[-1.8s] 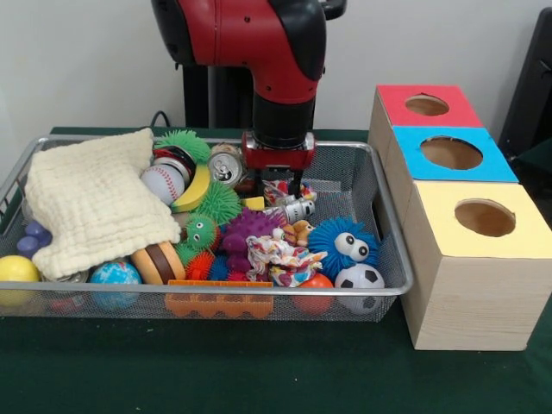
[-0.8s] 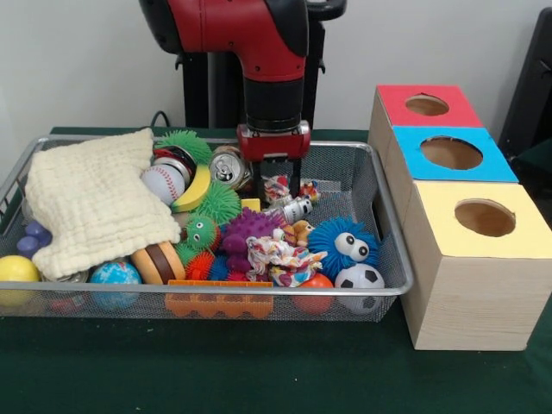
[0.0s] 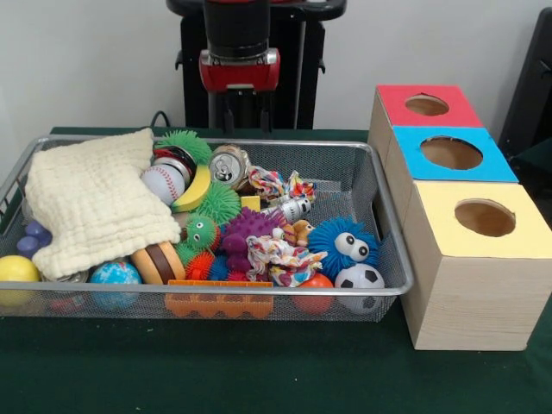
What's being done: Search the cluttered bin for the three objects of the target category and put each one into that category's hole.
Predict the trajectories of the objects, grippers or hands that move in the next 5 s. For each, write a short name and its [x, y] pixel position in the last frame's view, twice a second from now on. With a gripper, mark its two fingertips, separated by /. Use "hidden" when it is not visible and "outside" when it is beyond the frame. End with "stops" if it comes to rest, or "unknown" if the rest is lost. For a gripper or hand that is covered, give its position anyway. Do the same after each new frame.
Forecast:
gripper: [257, 126]/[229, 127] [250, 118]/[220, 119] [218, 133]/[189, 135] [205, 155]/[178, 159] [217, 170]/[191, 176] [205, 151]/[177, 157] [160, 78]/[128, 81] [128, 72]/[97, 74] [101, 103]/[69, 104] [81, 122]/[48, 122] [80, 155]/[48, 155]

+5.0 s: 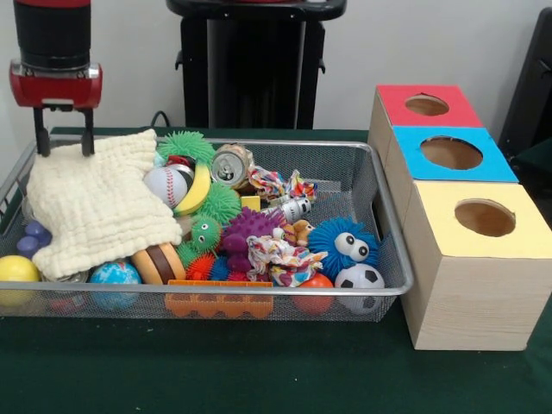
cream cloth: [98, 204] [107, 212] [107, 214] [107, 214] [109, 213] [120, 210] [144, 209] [172, 204] [201, 201] [229, 193] [262, 194]
white baseball: [165, 188] [166, 187] [166, 187] [166, 187] [169, 187] [184, 185] [209, 190] [235, 187] [287, 198] [336, 215] [348, 220]
yellow toy banana: [196, 191] [196, 191] [198, 191] [198, 191] [199, 191] [214, 194] [239, 201] [259, 204] hidden hidden hidden
green spiky ball: [186, 153] [186, 153] [186, 153] [186, 153] [187, 153] [191, 152] [199, 154] hidden hidden [207, 152] [210, 156]
light blue cloth: hidden [112, 166] [112, 171] [112, 171] [115, 171] [119, 170] [139, 167] [168, 160] [185, 158] [207, 152] [235, 145]
plush tiger: hidden hidden hidden hidden hidden hidden hidden [143, 181] [160, 182] [183, 179] [213, 172]
crushed silver can: hidden hidden hidden hidden hidden hidden [177, 239] [184, 236] [186, 235] [193, 230] [211, 252]
crushed gold can: [231, 166] [231, 166] [231, 166] [231, 166] [233, 166] [235, 166] [239, 166] [253, 166] [261, 166] [288, 168] hidden
multicoloured crumpled cloth: [282, 185] [282, 185] [282, 185] [282, 185] [282, 185] [283, 185] [285, 185] [292, 188] [304, 190] [318, 190] [333, 194]
gripper: [80, 156]/[48, 156] [109, 190]/[79, 193] [109, 206]/[80, 209] [93, 212]/[93, 212] [97, 213]/[97, 213] [120, 203]/[120, 203] [162, 196]/[162, 196] [198, 189]/[198, 189] [218, 188]/[218, 188] [244, 182]/[244, 182] [273, 175]/[273, 175]

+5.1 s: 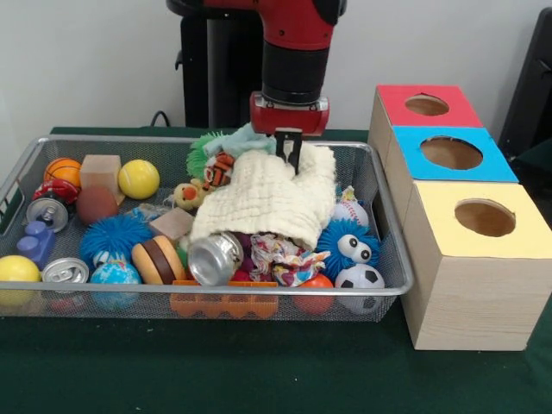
cream cloth: [269, 195] [285, 191] [292, 190] [290, 189] [287, 188] [284, 186] [277, 181] [280, 185] stops
green spiky ball: [211, 157] [210, 159] [210, 159] [209, 159] [204, 160] stops
light blue cloth: [241, 144] [247, 143] [248, 142] [247, 142] [237, 142] [230, 142] stops
plush tiger: [219, 171] [231, 167] [234, 166] [233, 166] [225, 168] [219, 168] [216, 171] stops
gripper: [281, 174]/[281, 174] [310, 167]/[310, 167] [321, 161]/[321, 161] [319, 159]/[319, 159] [318, 158]/[292, 155] [305, 156]/[279, 152] [290, 133]/[263, 130] [264, 94]/[236, 90] [260, 62]/[232, 58] [212, 73]/[185, 69] [174, 95]/[148, 91]

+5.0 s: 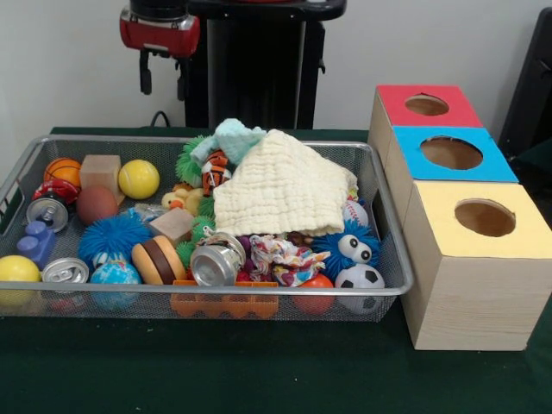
crushed clear plastic bottle: [147, 216] [147, 216] [147, 216] [147, 216] [143, 216] [138, 216] stops
green spiky ball: [201, 161] [201, 161] [201, 161] [199, 164] [192, 170] [182, 173] [180, 168] [177, 169] stops
plush tiger: [216, 172] [216, 172] [216, 172] [216, 173] [214, 177] [212, 179] [208, 180] stops
gripper: [175, 94]/[148, 90] [166, 114]/[139, 111] [179, 142]/[151, 140] [187, 164]/[160, 163] [181, 180]/[154, 179] [166, 194]/[138, 193] [147, 211]/[120, 209] [146, 213]/[119, 211] [134, 213]/[128, 213] [129, 215]/[129, 215] [128, 214]/[128, 214]

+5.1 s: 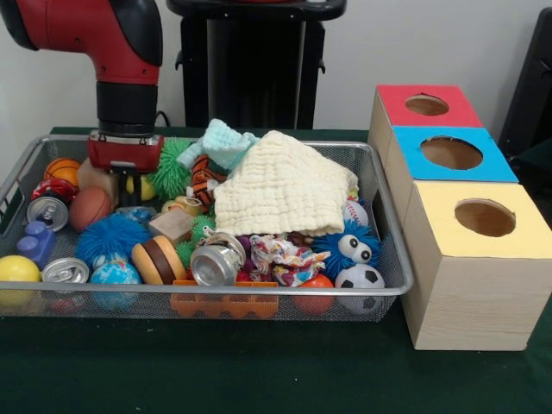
crushed clear plastic bottle: [135, 217] [136, 216] [136, 216] [136, 216] [136, 216] [136, 216] [136, 217] [134, 220] [129, 222] [115, 220] [106, 215]
plush tiger: [206, 180] [204, 181] [204, 181] [204, 181] [204, 181] [204, 182] [200, 187] [195, 192] [189, 193] stops
crushed red can: [51, 205] [51, 205] [51, 205] [51, 205] [51, 205] [51, 205] [51, 205] [50, 204] [48, 202] [45, 191] [43, 178]
brown toy football: [90, 209] [90, 209] [90, 209] [90, 209] [90, 209] [90, 209] [90, 209] [90, 209] [90, 209] [86, 203] [70, 203]
gripper: [127, 211]/[127, 211] [127, 195]/[127, 195] [134, 183]/[134, 183] [166, 185]/[138, 183] [166, 184]/[139, 182] [162, 188]/[135, 186] [166, 201]/[137, 199] [167, 214]/[138, 212] [160, 218]/[131, 216] [144, 220]/[116, 218] [117, 211]/[91, 208]

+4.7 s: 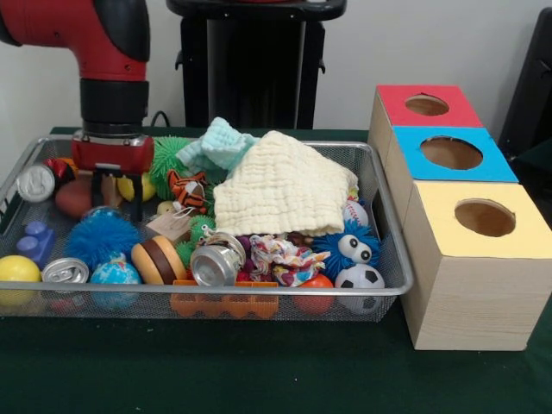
crushed clear plastic bottle: [103, 217] [108, 214] [115, 214] [118, 216] [119, 215] [132, 213] [150, 205] [162, 196] [174, 192] [196, 181] [219, 166]
brown toy football: [82, 198] [63, 207] [55, 211] stops
gripper: [128, 218]/[100, 215] [118, 211]/[92, 209] [131, 219]/[110, 218] [126, 219]/[114, 218] [126, 219]/[114, 218] [142, 215]/[129, 214] [162, 197]/[148, 197] [175, 189]/[161, 188] [184, 184]/[170, 183] [209, 171]/[195, 170] [232, 159]/[218, 157]

